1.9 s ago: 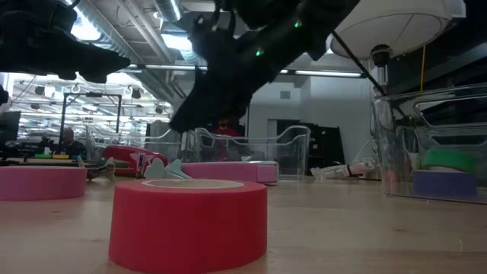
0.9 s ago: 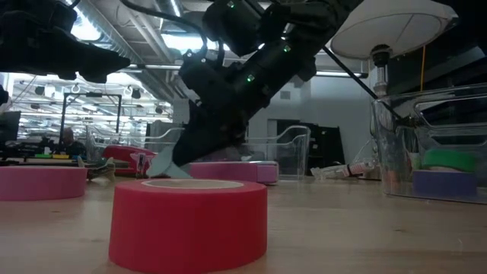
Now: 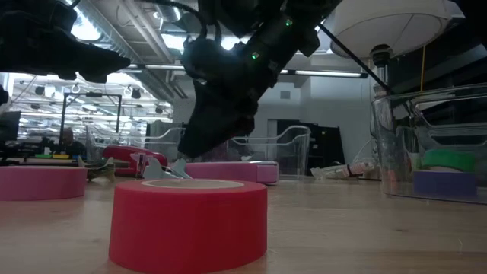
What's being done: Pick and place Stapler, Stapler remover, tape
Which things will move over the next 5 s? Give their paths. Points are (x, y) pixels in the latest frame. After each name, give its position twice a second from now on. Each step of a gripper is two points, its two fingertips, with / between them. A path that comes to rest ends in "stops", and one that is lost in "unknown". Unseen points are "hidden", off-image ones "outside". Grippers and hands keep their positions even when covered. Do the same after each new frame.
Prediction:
light blue staple remover: (165, 172) (165, 172) (165, 173) (184, 134) (209, 104) (236, 114) (260, 133) (270, 150) (270, 167) stops
robot's right gripper: (182, 149)/(191, 154) (178, 162)/(187, 165) (177, 167)/(177, 168) (189, 136)/(189, 136) (213, 88)/(213, 88) (237, 104)/(237, 104) (263, 126)/(263, 126) (274, 139)/(274, 139) (265, 134)/(269, 135) (247, 116)/(251, 117) (234, 105)/(234, 104)

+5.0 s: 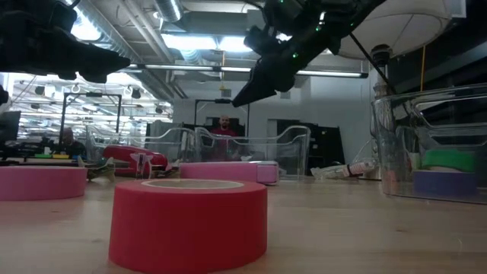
robot's left gripper: (128, 63)/(118, 59) (128, 63)/(118, 59) (129, 58)/(119, 60) (123, 41)/(108, 26) (103, 86)/(84, 70) (95, 130)/(71, 127) (93, 157)/(73, 161) (79, 169)/(75, 170) (75, 167)/(75, 167) (85, 164)/(73, 166) (94, 163)/(77, 165)
robot's right gripper: (234, 105)/(234, 104) (228, 99)/(228, 98) (206, 57)/(207, 61) (198, 30)/(197, 38) (195, 22)/(197, 36) stops

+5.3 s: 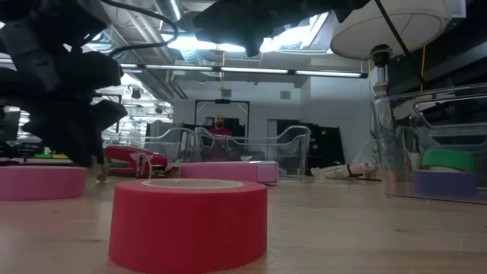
beige staple remover: (97, 169) (102, 149) (139, 111) (183, 62) (198, 35) (206, 31) (208, 31) (210, 34) (235, 76) (262, 121) (272, 145)
robot's left gripper: (97, 168)/(87, 169) (90, 167)/(89, 167) (174, 82)/(174, 82) (203, 44)/(203, 44) (208, 10)/(208, 10) (215, 15)/(215, 15) (214, 17)/(214, 17) (213, 20)/(214, 19) (203, 43)/(207, 39) (182, 96)/(182, 94) (152, 124)/(144, 123)
robot's right gripper: (195, 25)/(198, 38) (195, 25)/(198, 38) (200, 5)/(198, 18) (206, 26)/(206, 34) (206, 26)/(210, 43) (206, 21)/(209, 37) (208, 30)/(208, 30) (210, 34)/(210, 34) (237, 80)/(237, 80) (270, 127)/(270, 127) (270, 133)/(273, 133)

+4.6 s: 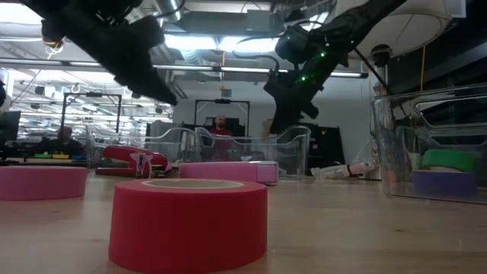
beige staple remover: (267, 130) (273, 149) (279, 164) stops
pink staple remover: (142, 166) (142, 166) (142, 166) (142, 166) (145, 162) (152, 144) (160, 126) (181, 83) (200, 34) (205, 19) (203, 25)
robot's left gripper: (176, 104)/(174, 101) (146, 128)/(136, 127) (136, 134)/(121, 137) (140, 154)/(127, 162) (143, 157)/(136, 163) (146, 160)/(145, 160) (158, 126)/(157, 126) (179, 73)/(179, 73) (196, 32)/(196, 32) (197, 14)/(197, 14) (196, 35)/(196, 35)
robot's right gripper: (271, 132)/(271, 132) (269, 133)/(273, 134) (259, 125)/(266, 129) (258, 124)/(265, 129) (257, 124)/(264, 128) (256, 123)/(264, 127) (251, 118)/(257, 122) (232, 96)/(233, 98) (217, 63)/(217, 68) (211, 19)/(210, 29) (209, 22)/(210, 31)

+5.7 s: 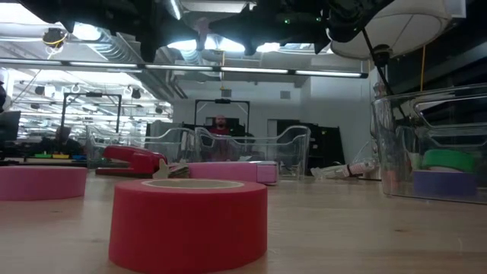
pink staple remover: (202, 33) (203, 40) (221, 72) (251, 110) (266, 137) (267, 151) (266, 159) stops
robot's left gripper: (196, 37)/(196, 36) (196, 38)/(197, 34) (197, 36)/(197, 26) (196, 41)/(196, 32) (195, 43)/(196, 34) (194, 49)/(194, 40) (199, 72)/(199, 65) (180, 102)/(174, 99) (167, 147)/(156, 150) (168, 167)/(158, 171) (168, 164)/(168, 164)
robot's right gripper: (209, 26)/(209, 26) (211, 33)/(211, 33) (229, 69)/(229, 69) (256, 106)/(256, 106) (266, 127)/(266, 127) (266, 132)/(266, 132) (260, 127)/(263, 128) (245, 113)/(249, 119) (233, 97)/(236, 104) stops

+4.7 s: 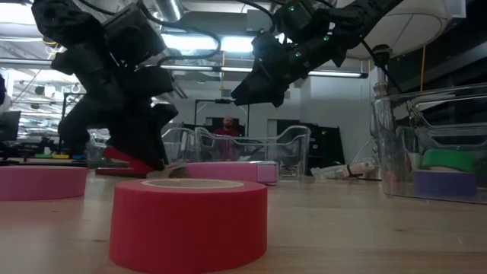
beige staple remover: (167, 172) (174, 154) (196, 86) (204, 58) (208, 56) (217, 75) (227, 93) (244, 117) (263, 137) (272, 151) (270, 158)
robot's left gripper: (166, 168)/(163, 169) (175, 148)/(175, 149) (199, 63)/(199, 63) (203, 48)/(203, 48) (205, 42)/(205, 42) (204, 44)/(204, 44) (204, 48)/(204, 47) (199, 61)/(200, 59) (196, 70)/(195, 67) (193, 74)/(190, 69) (183, 69)/(176, 58)
robot's right gripper: (232, 97)/(235, 103) (232, 97)/(235, 103) (231, 94)/(233, 100) (217, 63)/(218, 69) (215, 58)/(215, 60) (215, 59)/(215, 59) (226, 82)/(226, 82) (253, 117)/(253, 117) (276, 138)/(276, 138) (276, 139)/(279, 139) (256, 124)/(262, 129)

